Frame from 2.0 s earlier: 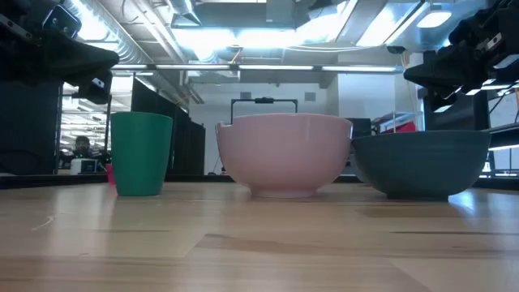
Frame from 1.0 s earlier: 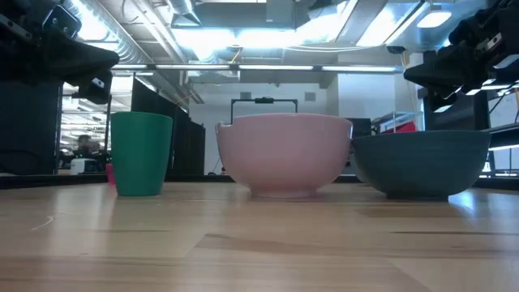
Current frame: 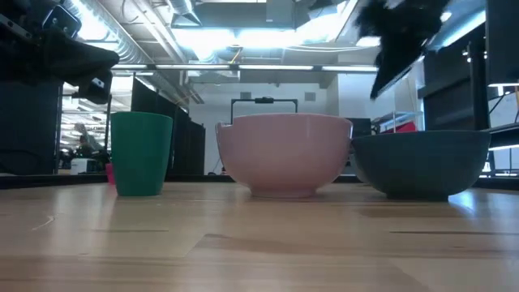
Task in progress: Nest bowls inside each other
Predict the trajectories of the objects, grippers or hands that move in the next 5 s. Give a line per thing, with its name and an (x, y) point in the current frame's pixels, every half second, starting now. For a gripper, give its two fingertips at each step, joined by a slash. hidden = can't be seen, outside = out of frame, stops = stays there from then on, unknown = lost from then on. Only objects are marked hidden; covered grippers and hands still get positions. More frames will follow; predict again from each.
dark blue-grey bowl: (421, 165) (421, 165) (418, 165) (346, 104) (296, 96) (285, 138) hidden hidden hidden hidden hidden
light blue-grey bowl: (384, 168) (384, 168) (384, 168) (384, 168) (384, 168) (384, 168) (384, 168) (384, 168) (337, 120) (291, 72) (289, 92)
robot's right gripper: (371, 88)/(369, 93) (391, 129)/(384, 131) (411, 160)/(408, 160) (375, 78)/(375, 78) (284, 108)/(284, 108) (277, 106)/(278, 113) (340, 121)/(346, 118) (354, 148)/(363, 147) (359, 159)/(359, 159) (292, 50)/(292, 50) (294, 73)/(294, 73)

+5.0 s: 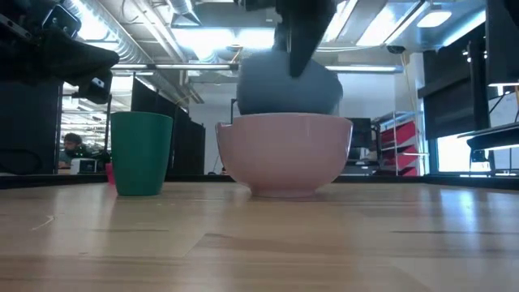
light blue-grey bowl: (289, 92) (285, 118) (285, 118) (285, 118) (285, 118) (285, 118) (285, 120) (284, 132) (284, 136) stops
dark pink bowl: hidden hidden hidden hidden hidden hidden (484, 26) (336, 53) (284, 83) (287, 120) (284, 132)
robot's right gripper: (294, 73)/(294, 73) (300, 71)/(296, 79) outside/(450, 6) outside outside outside (419, 34)/(419, 34) (286, 73)/(286, 73) (299, 95)/(299, 95) (292, 105)/(295, 111) (290, 25)/(294, 44)

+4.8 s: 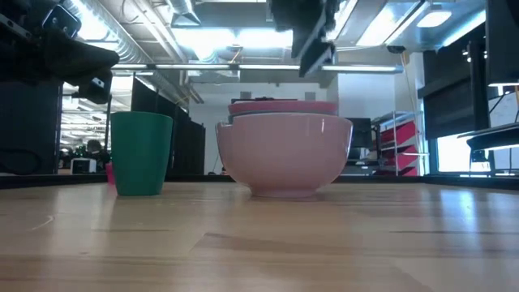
small bright pink bowl: (125, 174) (125, 174) (125, 174) (125, 174) (125, 174) (125, 174) (124, 174) (123, 174) (123, 174) (135, 161) (194, 97)
robot's left gripper: (118, 60)/(118, 60) (121, 35)/(121, 35) (131, 72)/(133, 67) (119, 140)/(126, 144) (134, 148)/(138, 152) (131, 167)/(135, 170) (148, 142)/(148, 143) (136, 130)/(137, 130) (137, 159)/(139, 161) (133, 182)/(133, 182) (186, 107)/(186, 107)
robot's right gripper: (289, 57)/(294, 71) (302, 5)/(307, 26) outside/(343, 9) outside/(383, 1) (406, 10)/(410, 22) (403, 10)/(407, 23) (409, 13)/(412, 26) (415, 12)/(415, 25) (415, 10)/(416, 25) (416, 10)/(418, 25) (419, 27)/(419, 38)

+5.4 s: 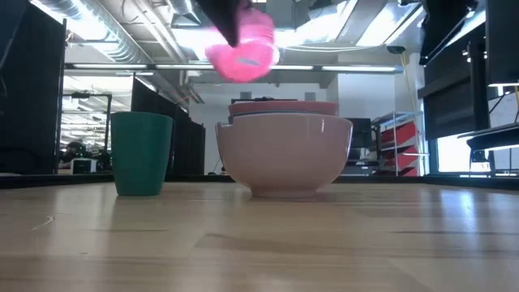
small bright pink bowl: (242, 46) (277, 94) hidden hidden hidden hidden hidden hidden hidden hidden hidden
blue cup: hidden hidden hidden hidden hidden hidden hidden hidden (123, 43) (145, 77) (149, 94)
robot's left gripper: (233, 45)/(233, 45) (264, 100)/(263, 100) (263, 76)/(258, 72) outside outside outside outside outside (139, 60)/(139, 60) (149, 83)/(149, 83) (148, 102)/(148, 102)
robot's right gripper: (420, 55)/(419, 62) (426, 47)/(424, 55) (425, 39)/(423, 49) (416, 33)/(412, 43) (412, 30)/(408, 40) (412, 30)/(409, 41) (412, 30)/(409, 41) (411, 32)/(409, 42) stops

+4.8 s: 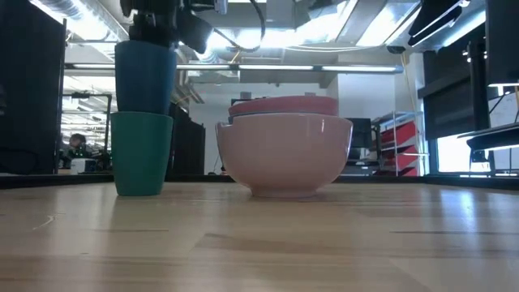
blue cup: (145, 83) (155, 110) (163, 113) (163, 121) (164, 130) stops
green cup: (141, 152) (154, 152) (163, 154) stops
robot's left gripper: (150, 92)/(150, 92) (161, 111)/(161, 111) (169, 113)/(169, 113) (167, 110)/(165, 108) (143, 28)/(143, 28) (118, 14)/(118, 14) (107, 12)/(107, 12) outside outside outside outside
robot's right gripper: (409, 34)/(408, 42) (409, 34)/(408, 42) (409, 34)/(408, 42) (409, 34)/(408, 42) (425, 18)/(424, 21) outside (440, 11)/(440, 11) outside outside (418, 20)/(418, 20) (410, 63)/(410, 63)

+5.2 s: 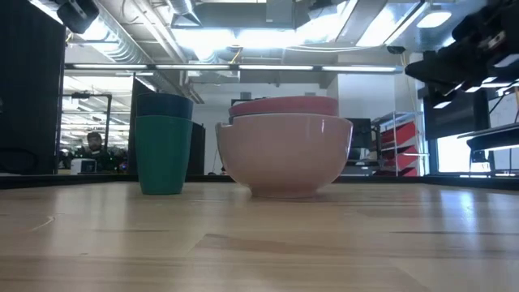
robot's left gripper: outside outside (110, 3)/(110, 2) (122, 24)/(122, 24) (129, 64)/(129, 64) (132, 68)/(132, 68) stops

